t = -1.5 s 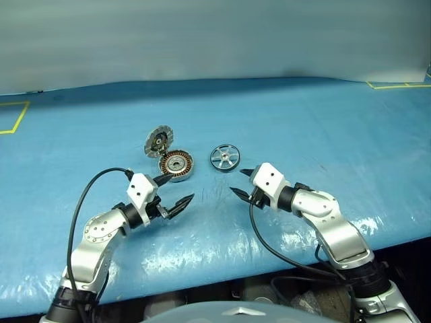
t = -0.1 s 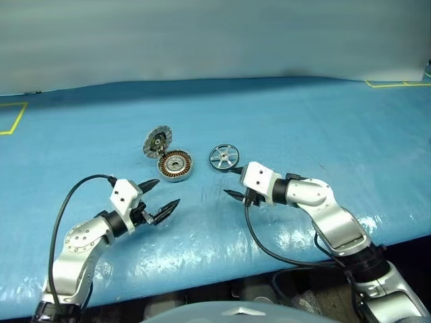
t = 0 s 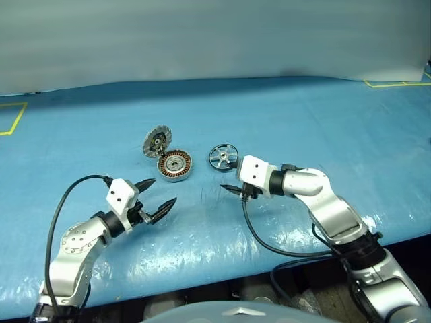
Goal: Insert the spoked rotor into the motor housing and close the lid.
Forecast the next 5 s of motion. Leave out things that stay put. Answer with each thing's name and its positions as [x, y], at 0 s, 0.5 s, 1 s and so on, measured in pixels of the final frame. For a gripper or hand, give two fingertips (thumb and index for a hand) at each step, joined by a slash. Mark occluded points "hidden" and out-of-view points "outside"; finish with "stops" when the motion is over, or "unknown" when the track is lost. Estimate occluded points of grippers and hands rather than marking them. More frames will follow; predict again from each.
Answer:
motor housing with copper windings: [174, 166] [172, 166] [170, 167] [164, 164] [163, 164] [163, 164] [178, 166] [201, 180] [207, 188] [205, 193] [204, 195]
round metal motor lid: [157, 141] [155, 142] [154, 143] [148, 138] [147, 139] [147, 139] [165, 138] [191, 151] [200, 158] [198, 164] [195, 168]
left gripper: [156, 179]/[177, 197] [152, 185]/[173, 202] [147, 191]/[170, 206] [152, 195]/[174, 211] [160, 196]/[182, 213] [162, 195]/[183, 213] [163, 195]/[185, 212] [166, 191]/[187, 209] [170, 193]/[191, 211] [173, 193]/[192, 211] [174, 192]/[193, 211]
right gripper: [226, 164]/[220, 185] [202, 163]/[204, 182] [179, 162]/[189, 179] [166, 159]/[176, 177] [167, 160]/[175, 177] [169, 165]/[174, 175] [183, 167]/[187, 177] [206, 182]/[210, 192] [213, 189]/[215, 199] [210, 195]/[212, 204] [206, 198]/[209, 208]

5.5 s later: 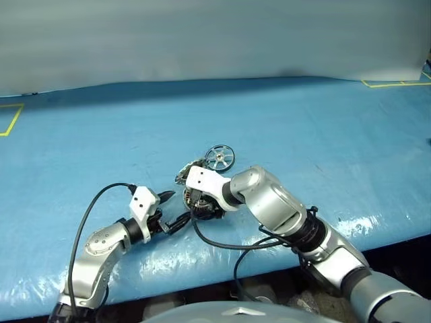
round metal motor lid: [193, 172] [194, 168] [196, 166] [198, 166] [199, 165] stops
small metal ring washer: [158, 212] [158, 212] [158, 212] [159, 212] [160, 212] [160, 212] [160, 211] [159, 210] [158, 207] [163, 205] [198, 193]
left gripper: [176, 192]/[193, 211] [177, 193]/[195, 213] [175, 192]/[194, 212] [164, 185]/[184, 205] [159, 188]/[178, 209] [158, 193]/[176, 214] [158, 196]/[175, 216] [158, 198]/[170, 211] [159, 201]/[165, 208] [163, 201]/[168, 207] [197, 188]/[202, 196]
right gripper: [203, 201]/[205, 211] [205, 192]/[202, 205] [208, 180]/[199, 198] [226, 189]/[214, 207] [218, 208]/[210, 231] [218, 209]/[211, 232] [219, 208]/[212, 231] [221, 206]/[213, 229] [222, 205]/[214, 229] [224, 200]/[215, 222] [233, 188]/[223, 209]

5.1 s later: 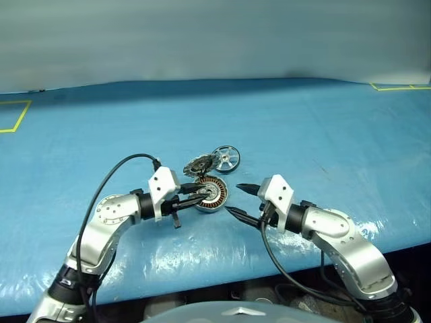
round metal motor lid: [202, 165] [204, 165] [204, 166] [205, 166] [205, 167] [203, 165] [198, 167] [198, 168] [196, 168] stops
small metal ring washer: [206, 190] [215, 185] [213, 190] [214, 190] [213, 192] [211, 193] [209, 192] [209, 192] stops
left gripper: [205, 185]/[210, 194] [217, 179]/[217, 190] [213, 186]/[215, 195] [215, 186]/[218, 194] [213, 186]/[215, 196] [208, 180]/[211, 200] [196, 187]/[201, 207] [188, 188]/[196, 205] stops
right gripper: [236, 186]/[225, 207] [241, 187]/[228, 206] [241, 187]/[228, 206] [241, 188]/[228, 207] [241, 188]/[228, 207] [240, 186]/[227, 206] [229, 181]/[220, 197] [211, 184]/[209, 188] [204, 186]/[203, 190] stops

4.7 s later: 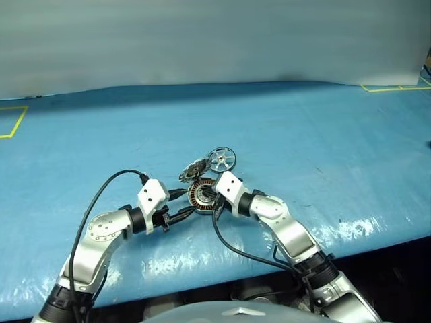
left gripper: [188, 190]/[197, 207] [190, 189]/[199, 206] [191, 189]/[201, 206] [191, 190]/[201, 206] [191, 190]/[201, 207] [191, 190]/[200, 207] [191, 191]/[201, 207] [195, 188]/[205, 206] [200, 188]/[210, 206] [195, 192]/[205, 209] [195, 193]/[205, 209]
right gripper: [202, 187]/[201, 191] [204, 188]/[203, 192] [204, 186]/[203, 190] [203, 186]/[202, 190] [202, 186]/[201, 189] [202, 187]/[201, 190] [203, 190]/[203, 193] [230, 173]/[230, 176] [234, 152]/[233, 155] [223, 157]/[226, 163] [225, 161]/[228, 167]

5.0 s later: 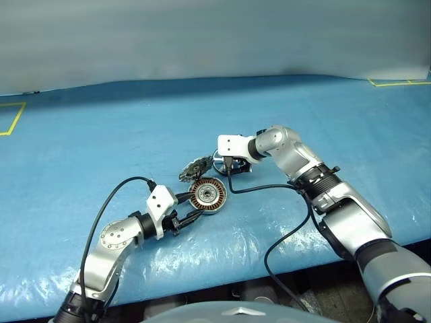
spoked rotor: [227, 160] [235, 163] [243, 171] [226, 179] [217, 184] [213, 187] [209, 190] stops
left gripper: [195, 193]/[205, 209] [195, 192]/[205, 209] [195, 192]/[204, 209] [195, 192]/[204, 209] [188, 194]/[197, 210] [186, 195]/[195, 211] [187, 194]/[197, 210] stops
right gripper: [225, 161]/[228, 167] [234, 162]/[234, 168] [245, 167]/[241, 174] [232, 174]/[226, 184] [223, 179]/[217, 189] [219, 182]/[213, 192] [220, 182]/[211, 200] [219, 180]/[209, 200] [213, 180]/[207, 192] [208, 179]/[205, 185] [208, 180]/[207, 183]

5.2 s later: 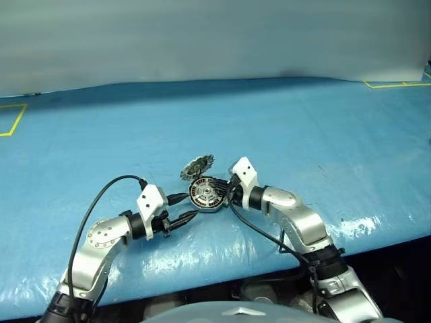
round metal motor lid: [197, 167] [196, 168] [194, 162] [198, 164] [202, 171] [208, 185] [209, 188] [208, 190] [208, 189] [198, 161] [199, 158]
left gripper: [189, 194]/[199, 211] [182, 188]/[193, 203] [174, 162]/[175, 165] [186, 147]/[187, 149] [202, 152]/[203, 154] [220, 179]/[220, 182] [215, 182]/[215, 185] [203, 188]/[203, 191] [189, 195]/[190, 198] [191, 193]/[191, 196] [181, 168]/[182, 170]
right gripper: [210, 180]/[209, 184] [212, 179]/[211, 182] [213, 199]/[212, 202] [213, 206]/[213, 209] [217, 208]/[217, 210] [226, 209]/[225, 212] [225, 206]/[224, 209] stops
human hand: outside outside outside outside outside outside outside [318, 176]/[312, 180] [191, 196]/[188, 184] [201, 151]/[189, 149] [284, 176]/[281, 177]

